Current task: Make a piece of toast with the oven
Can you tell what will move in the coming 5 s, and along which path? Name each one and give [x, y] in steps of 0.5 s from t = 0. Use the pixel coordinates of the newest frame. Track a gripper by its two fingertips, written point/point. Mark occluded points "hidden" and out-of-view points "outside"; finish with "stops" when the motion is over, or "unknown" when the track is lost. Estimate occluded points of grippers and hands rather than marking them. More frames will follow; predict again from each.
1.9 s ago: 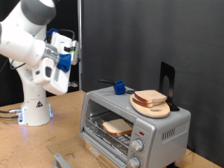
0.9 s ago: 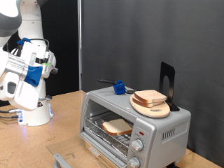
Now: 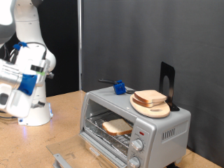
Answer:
glass oven door with handle: [83, 157] [83, 157] [83, 157] [83, 157] [83, 157] [83, 157] [83, 157] [83, 157] [83, 157] [84, 155] [85, 148]
gripper: [44, 102]/[51, 82] [36, 122]/[43, 102] [36, 137]/[43, 118] [39, 144]/[46, 124] [41, 146]/[48, 126] [40, 148]/[47, 129] [43, 155]/[51, 136] [46, 155]/[53, 136] [53, 152]/[59, 135] [56, 150]/[62, 133] [57, 135]/[61, 118]

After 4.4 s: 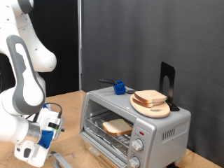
glass oven door with handle: [83, 156] [85, 149] [87, 143] [92, 135] [98, 131] [102, 129] [107, 127] stops
gripper: [56, 151]/[62, 134] [57, 139]/[61, 122] [59, 121]/[62, 103] [71, 110]/[74, 92] [82, 102]/[84, 84] [88, 97]/[90, 80] [93, 90]/[94, 73] [85, 81]/[86, 64] [79, 80]/[81, 62] [80, 83]/[83, 63] [74, 101]/[77, 81]

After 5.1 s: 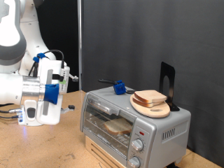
gripper: [74, 105]/[77, 84] [77, 109]/[81, 89] [87, 118]/[89, 97] [94, 142]/[99, 120] [96, 151]/[101, 130] [101, 162]/[107, 140] outside/[108, 159] outside/[109, 157] outside/[116, 157] outside/[123, 160] outside/[127, 158]

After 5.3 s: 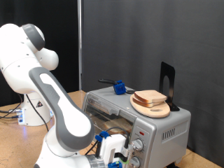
gripper: outside/[131, 156] outside/[134, 155] outside/[134, 158] [133, 163]/[133, 160] [133, 163]/[133, 161] [131, 165]/[132, 163] [130, 165]/[131, 163] [129, 164]/[131, 162] [130, 164]/[131, 162] [126, 167]/[129, 155] outside/[123, 153]

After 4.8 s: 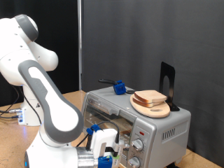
gripper: outside/[127, 152] outside/[118, 151] outside/[125, 156] outside/[128, 159] outside/[129, 158] outside/[133, 156] outside/[134, 155] [131, 167]/[134, 160] [133, 166]/[133, 165] stops

